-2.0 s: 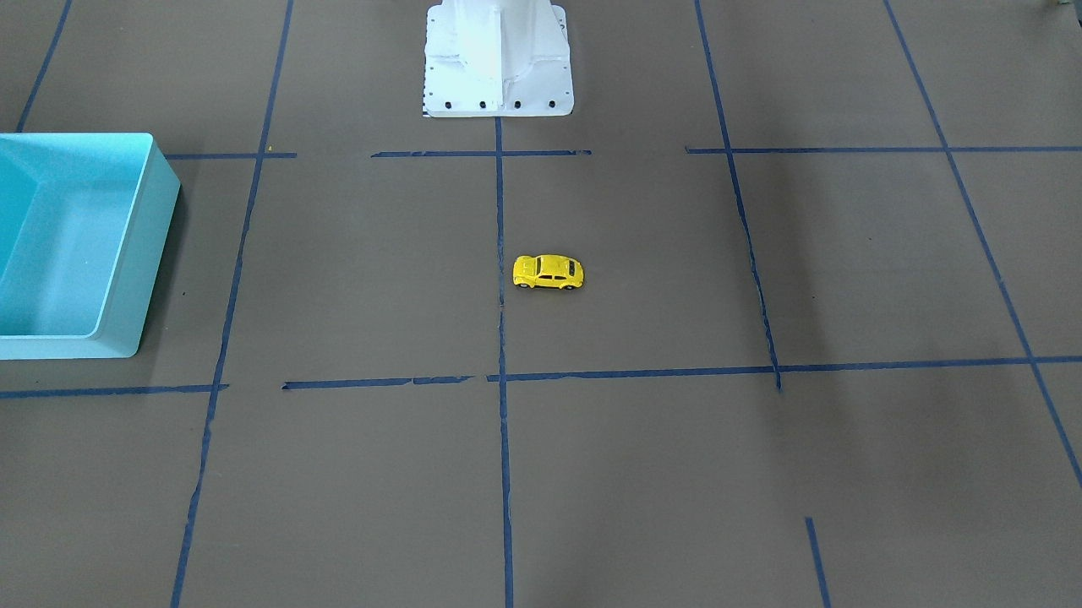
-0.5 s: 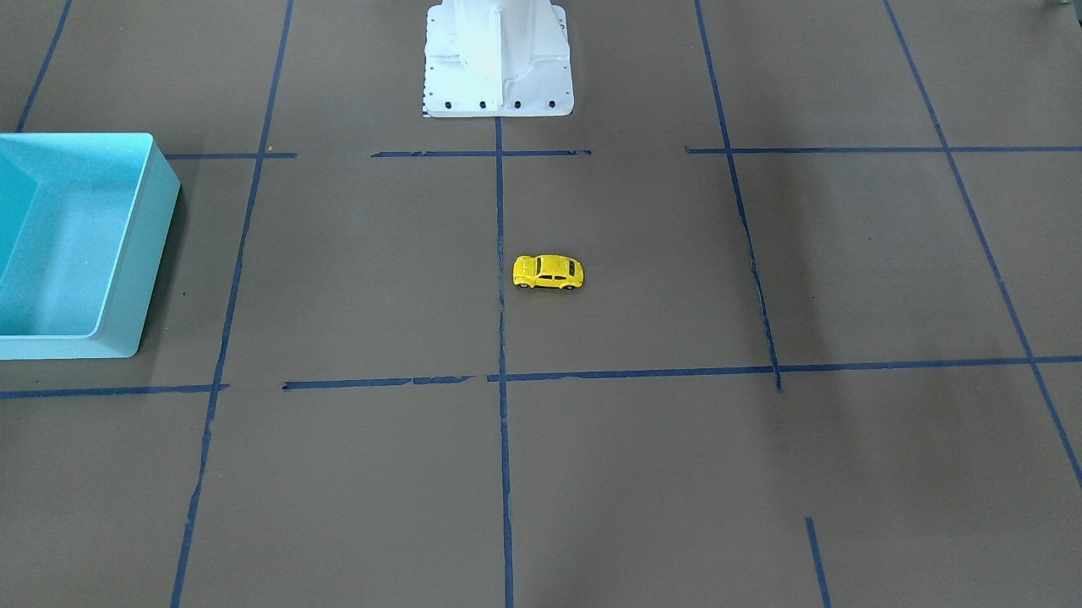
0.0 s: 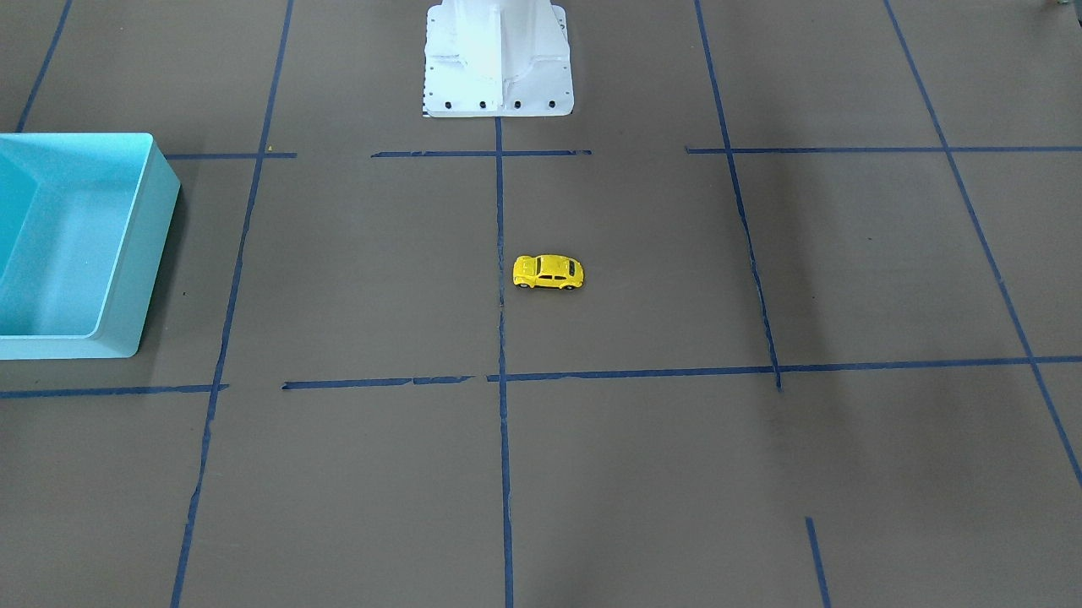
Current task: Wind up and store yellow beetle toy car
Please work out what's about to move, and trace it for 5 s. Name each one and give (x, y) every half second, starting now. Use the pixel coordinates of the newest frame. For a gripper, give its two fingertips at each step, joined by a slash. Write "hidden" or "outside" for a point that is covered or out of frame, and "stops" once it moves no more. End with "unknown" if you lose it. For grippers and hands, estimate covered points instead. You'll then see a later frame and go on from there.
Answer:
right gripper: outside outside outside (973, 222)/(975, 204) (769, 218)/(770, 198) (659, 232)/(661, 210) (604, 257)/(606, 233) (550, 281)/(552, 256) (543, 287)/(546, 261) stops

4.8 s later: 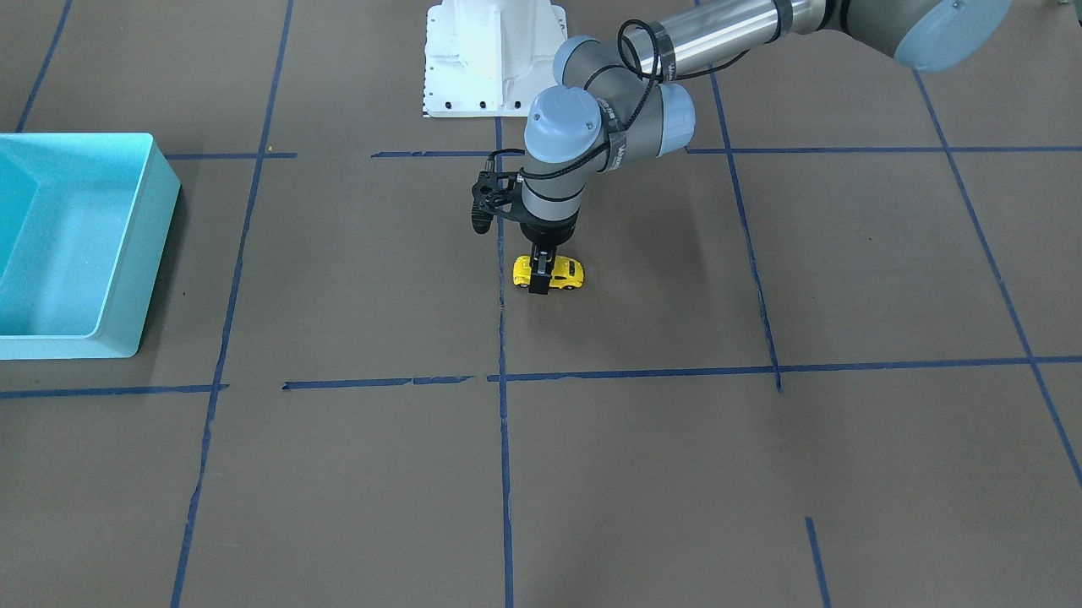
yellow beetle toy car: (548, 272) (547, 269) (547, 266) (544, 262) (535, 257) (532, 256) (539, 260) (547, 264) (560, 267) (575, 268) (596, 268)
right gripper: (539, 292)/(543, 265) (541, 287)/(545, 262) (543, 281)/(546, 259) (542, 275)/(546, 255) (533, 269)/(538, 250) (530, 267)/(535, 249) (538, 272)/(543, 253) (545, 276)/(550, 255) (558, 277)/(563, 258) (574, 279)/(578, 260) (595, 279)/(598, 260)

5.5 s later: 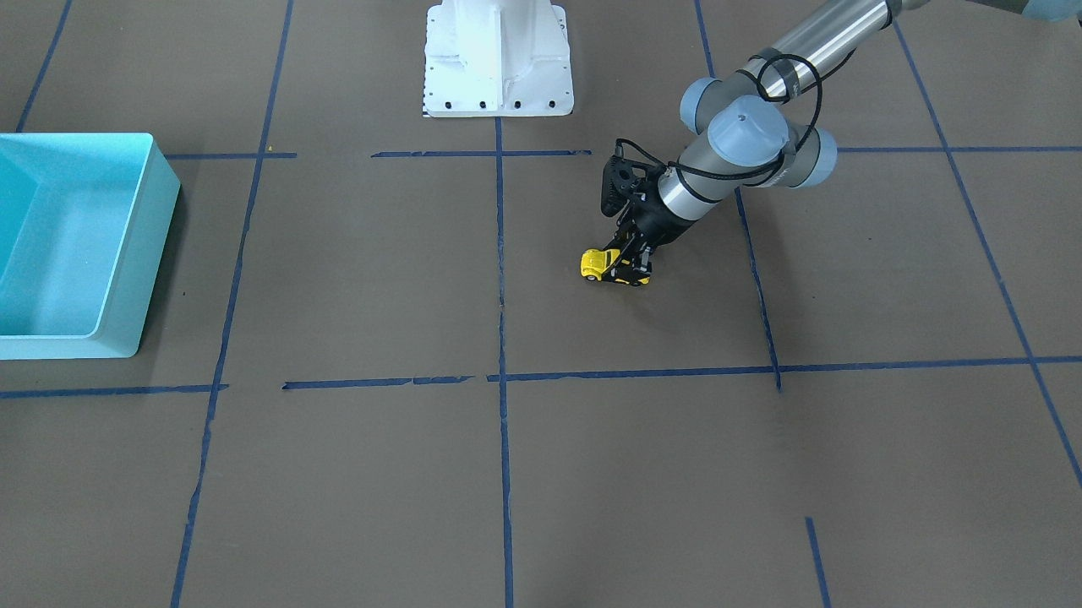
yellow beetle toy car: (615, 267) (602, 266) (589, 265) (400, 261) (250, 258) (201, 257) stops
right gripper: (615, 279)/(617, 260) (637, 286)/(639, 265) (659, 293)/(660, 269) (693, 302)/(698, 279) (756, 307)/(763, 287) (844, 307)/(850, 289) outside outside outside outside outside

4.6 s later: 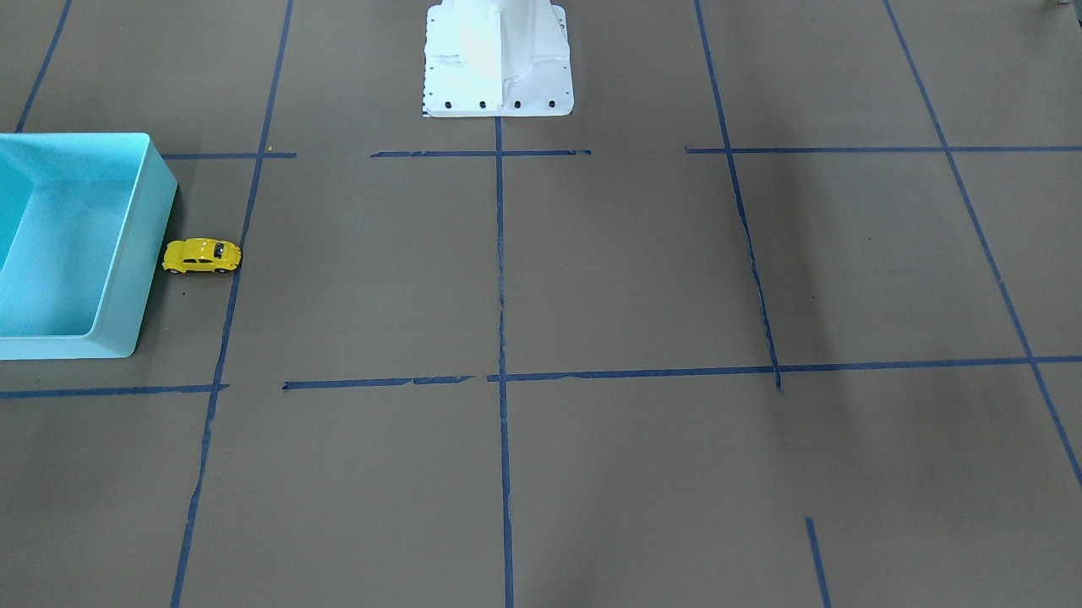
yellow beetle toy car: (201, 257) (201, 257) (201, 257) (201, 257) (201, 257) (204, 256) (206, 255) (179, 227) (152, 198) (105, 202) (53, 213)
left gripper: outside outside outside (85, 263)/(93, 240) (157, 273)/(164, 248) (180, 271)/(186, 247) (198, 269)/(203, 247) (167, 240)/(173, 219) (136, 212)/(143, 191) (87, 215)/(95, 195) (34, 227)/(43, 207)

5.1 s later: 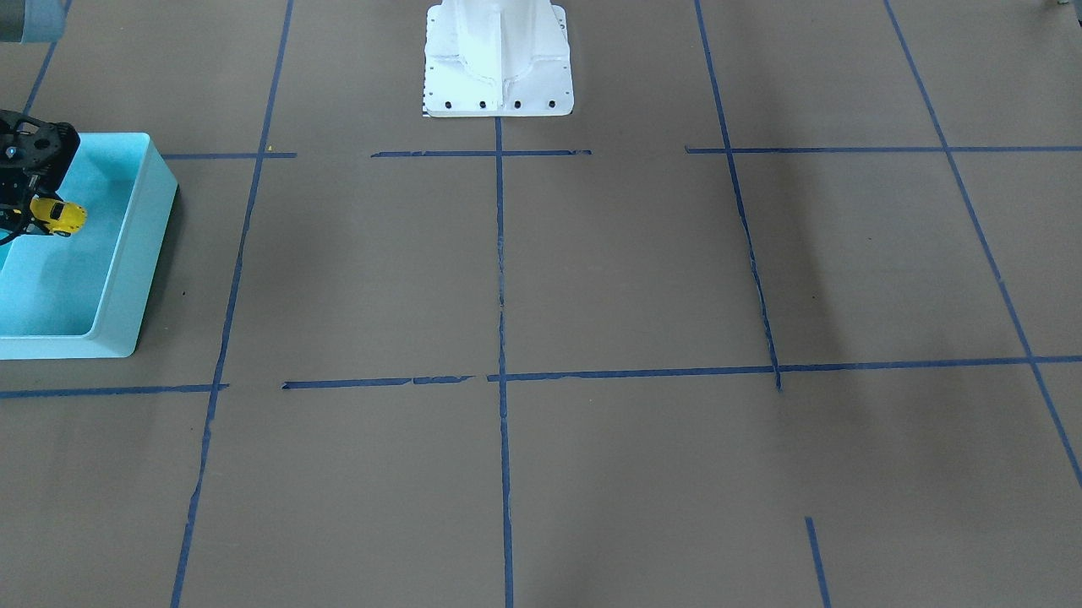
yellow beetle toy car: (47, 215) (47, 230) (66, 243) (84, 242) stops
left gripper: (29, 228)/(37, 208) (31, 243)/(38, 223) (51, 258)/(58, 236) (65, 258)/(71, 236) (59, 261)/(66, 236) outside outside outside outside outside outside

